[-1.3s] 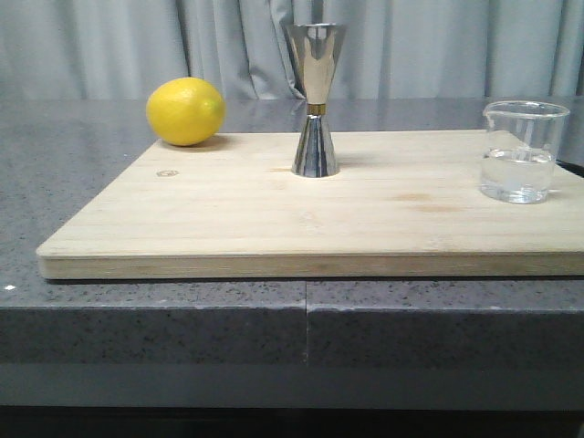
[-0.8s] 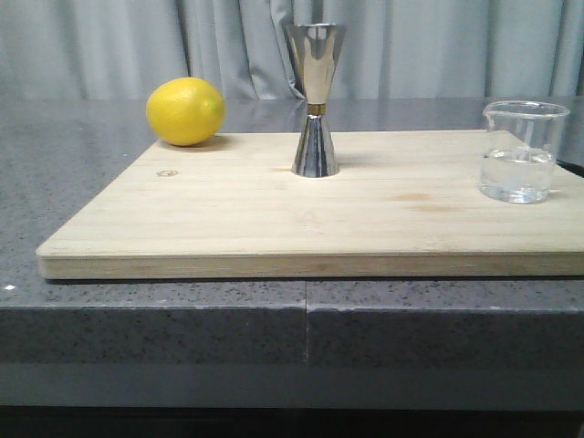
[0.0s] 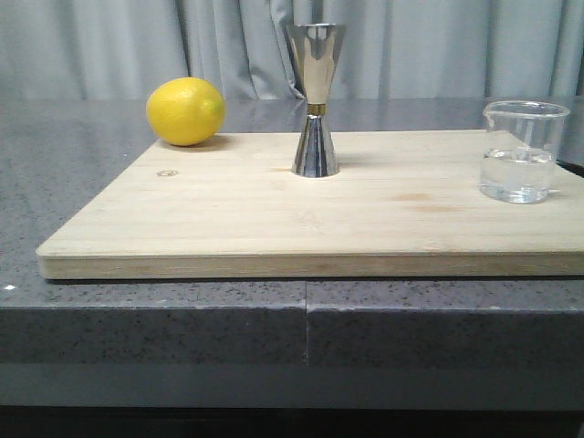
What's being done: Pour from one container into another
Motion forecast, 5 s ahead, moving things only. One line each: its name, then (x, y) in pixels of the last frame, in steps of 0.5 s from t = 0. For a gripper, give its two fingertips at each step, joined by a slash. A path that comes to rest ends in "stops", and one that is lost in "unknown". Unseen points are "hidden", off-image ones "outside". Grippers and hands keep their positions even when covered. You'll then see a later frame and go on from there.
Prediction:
robot's left gripper: outside outside outside outside outside outside outside (206, 38)/(263, 39) (292, 44)/(345, 36) (291, 101)/(328, 94) (333, 101)/(366, 94)

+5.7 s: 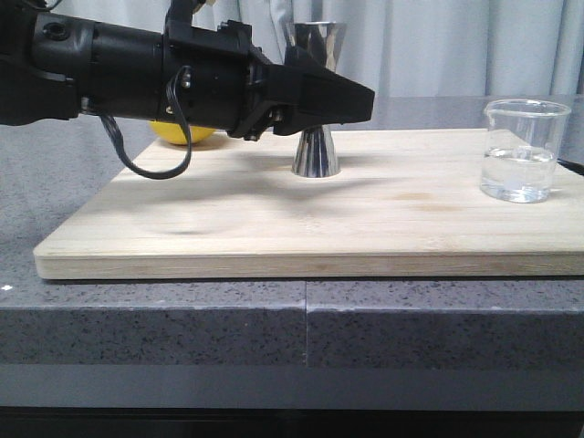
steel double-cone jigger: (316, 99) (316, 99) (315, 96) (321, 88) (325, 80) (328, 73) (330, 71) (330, 71) (331, 73) (334, 71) (340, 70)
small clear glass beaker: (522, 151) (522, 151) (522, 151) (522, 151) (522, 151) (522, 151) (522, 151) (522, 151) (522, 151) (522, 148) (518, 126)
robot's left gripper: (339, 110)/(369, 106) (325, 131)/(347, 131) (330, 129)/(343, 129) (337, 125)/(348, 125) (342, 104)/(354, 103) (345, 104)/(356, 103) (345, 105)/(356, 104) (345, 106)/(356, 105) (346, 108)/(357, 107) (349, 107)/(359, 106) (356, 105)/(366, 104)
robot's right gripper: outside outside outside (559, 151)/outside (534, 138)/outside (498, 159)/(556, 149) (486, 157)/(543, 148) (491, 153)/(537, 147) (493, 152)/(535, 146) (492, 147)/(535, 141) (491, 133)/(533, 128)

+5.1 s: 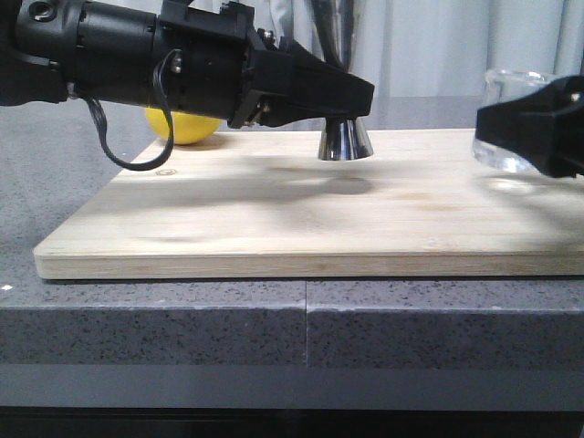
steel double-cone jigger: (341, 69) (343, 73) (345, 78) (347, 80) (348, 83) stops
robot's left gripper: (358, 103)/(368, 102) (361, 108)/(371, 108) (361, 111)/(371, 111) (363, 118)/(372, 119) stops
robot's right gripper: (488, 123)/(530, 118) (452, 47)/(492, 40) outside outside outside outside outside outside outside outside outside

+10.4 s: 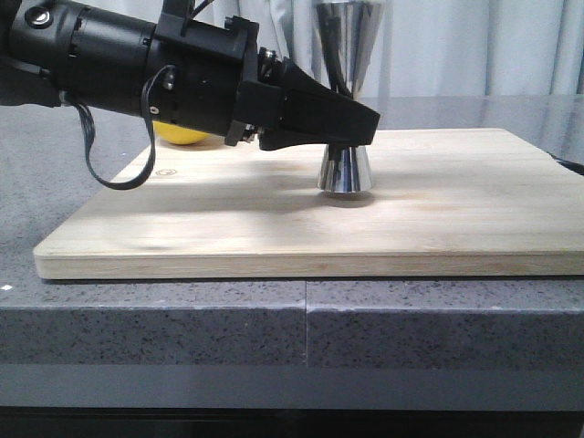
small clear glass beaker: hidden hidden hidden hidden hidden hidden (448, 55) (442, 75) (436, 95) (429, 112) (427, 113)
robot's right gripper: outside outside outside outside outside outside (429, 66)/(462, 51) (421, 96)/(454, 86) (415, 106)/(447, 97) (410, 117)/(441, 108) (407, 118)/(438, 109)

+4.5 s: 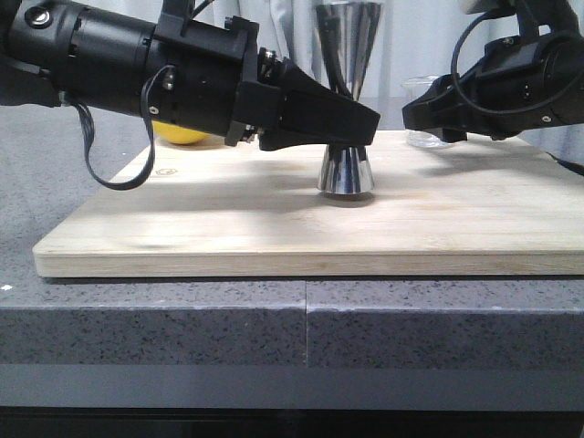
steel double-cone jigger: (348, 97) (348, 97) (348, 97) (344, 89) (340, 81) (292, 62) (275, 60) (276, 62) (279, 93) stops
robot's left gripper: (364, 127)/(372, 129) (364, 127)/(372, 129) (364, 127)/(372, 129) (364, 127)/(372, 129) (357, 111)/(365, 112) (308, 76)/(314, 77) (292, 82)/(298, 84) (293, 82)/(299, 84) (296, 115)/(301, 117) (297, 119)/(302, 121) (296, 120)/(301, 122)
robot's right gripper: (410, 117)/(441, 108) (407, 118)/(438, 109) (403, 127)/(444, 114) (404, 89)/(449, 76) outside outside stops

